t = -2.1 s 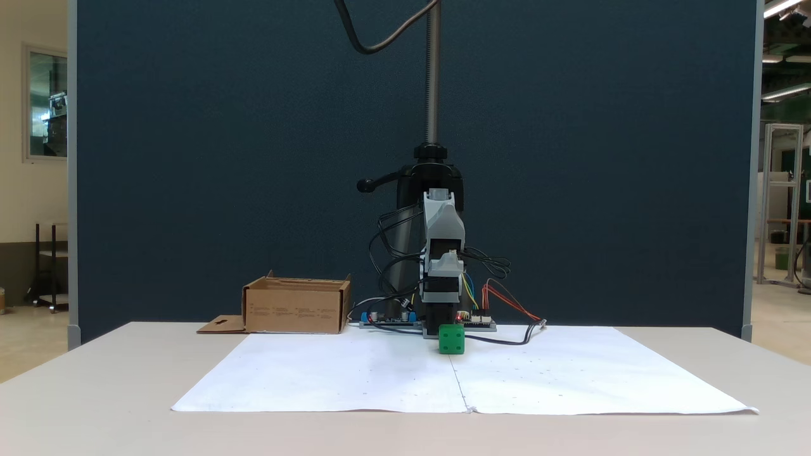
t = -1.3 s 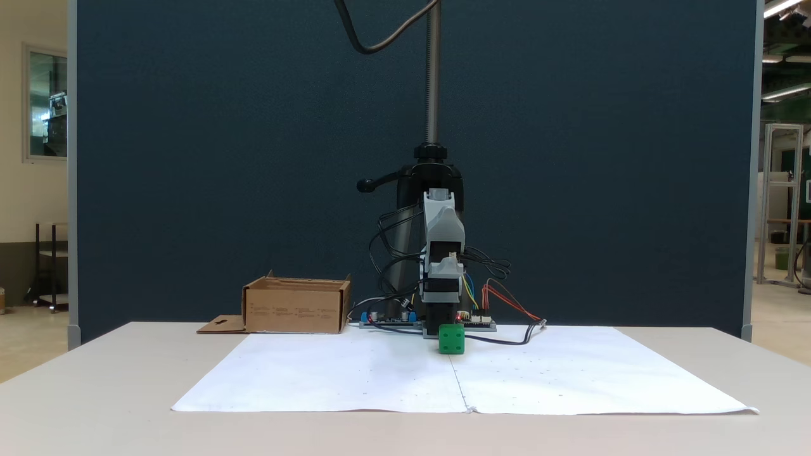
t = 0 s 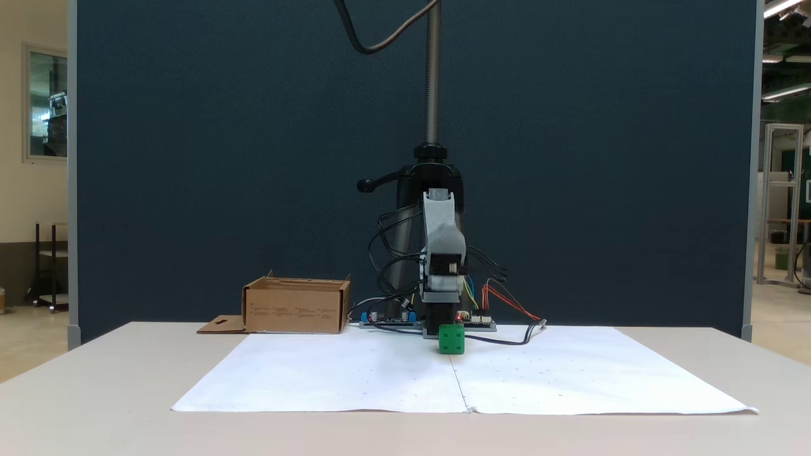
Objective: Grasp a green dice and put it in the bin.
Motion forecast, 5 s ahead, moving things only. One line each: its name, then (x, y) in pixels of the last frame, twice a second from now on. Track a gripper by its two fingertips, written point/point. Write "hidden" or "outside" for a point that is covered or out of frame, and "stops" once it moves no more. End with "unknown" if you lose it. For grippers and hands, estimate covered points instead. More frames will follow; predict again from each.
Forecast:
robot gripper: (446, 228)/(445, 282) (446, 243)/(445, 289) (445, 257)/(444, 288) (444, 270)/(443, 282) (445, 280)/(444, 280) (451, 286)/(447, 289) (450, 293)/(446, 296) (452, 303)/(447, 307) (449, 313)/(445, 317) (451, 320)/(446, 323) (450, 323)/(446, 325)

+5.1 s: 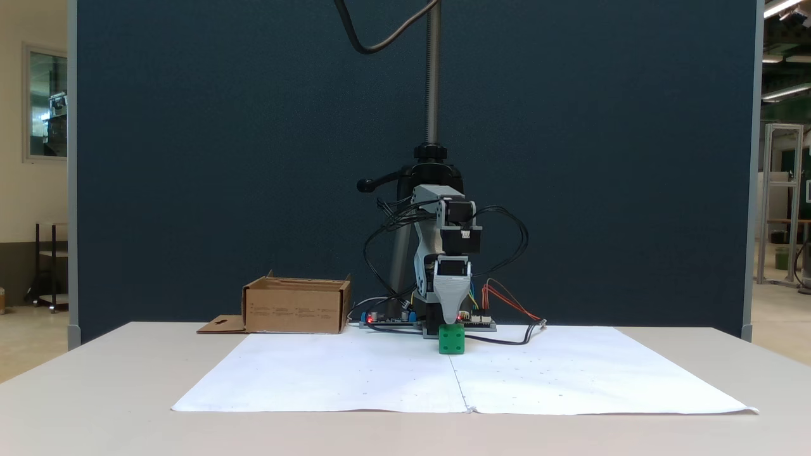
green dice: (451, 339) (451, 339) (451, 339) (451, 339) (451, 339) (451, 339) (451, 339) (449, 339) (373, 278) (296, 255) hidden
robot gripper: (450, 323)/(446, 326) (452, 337)/(447, 337) (448, 348)/(446, 345) (447, 353)/(445, 347) (449, 354)/(446, 347) (449, 356)/(446, 348) (446, 356)/(445, 348) (444, 355)/(444, 347) (355, 284)/(381, 286) (279, 254)/(308, 267) (260, 243)/(293, 263)

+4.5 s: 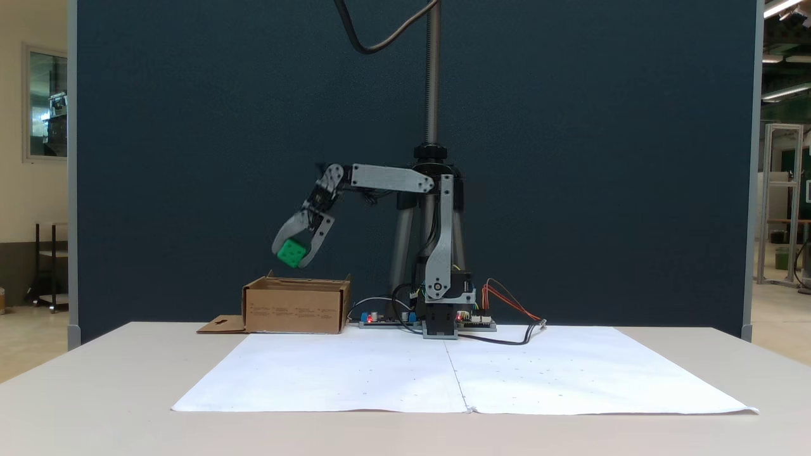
robot gripper: (274, 252)/(303, 266) (259, 243)/(293, 263) (245, 233)/(283, 260) (332, 179)/(351, 228) (436, 176)/(437, 201) (440, 143)/(436, 208) (440, 174)/(436, 235) (441, 205)/(437, 262) (442, 213)/(438, 265) (442, 206)/(440, 255) (442, 206)/(440, 255)

